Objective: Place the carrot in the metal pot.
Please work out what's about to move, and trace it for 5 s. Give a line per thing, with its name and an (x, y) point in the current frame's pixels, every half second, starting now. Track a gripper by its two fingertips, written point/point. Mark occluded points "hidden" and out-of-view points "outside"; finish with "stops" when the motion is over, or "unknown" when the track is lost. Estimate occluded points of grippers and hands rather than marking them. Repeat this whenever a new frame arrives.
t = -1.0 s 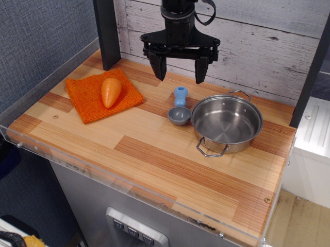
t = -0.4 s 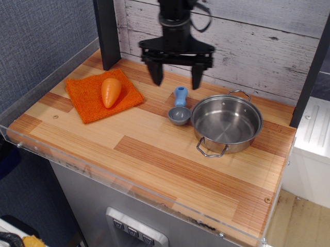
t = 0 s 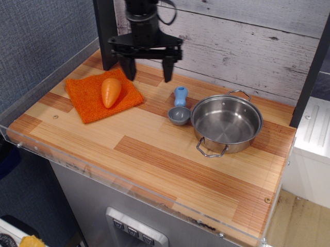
orange toy carrot: (111, 92) (110, 92) (109, 92) (107, 93) (106, 91) (118, 76) (156, 81) (195, 94) (214, 113) (218, 118) (218, 121)
black robot gripper: (131, 80)/(168, 82) (109, 82)/(143, 83) (92, 92)/(126, 93) (92, 104)/(120, 104) (93, 104)/(117, 104) (108, 89)/(131, 89) (144, 93)/(169, 96) (181, 106)/(206, 111) (200, 126)/(224, 133) (202, 129)/(228, 138) (197, 131)/(232, 141)

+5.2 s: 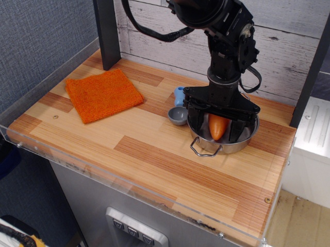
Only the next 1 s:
orange toy carrot: (219, 122) (225, 124) (225, 123)
black robot gripper: (195, 131)/(233, 142) (191, 110)/(231, 119) (187, 93)/(229, 99)

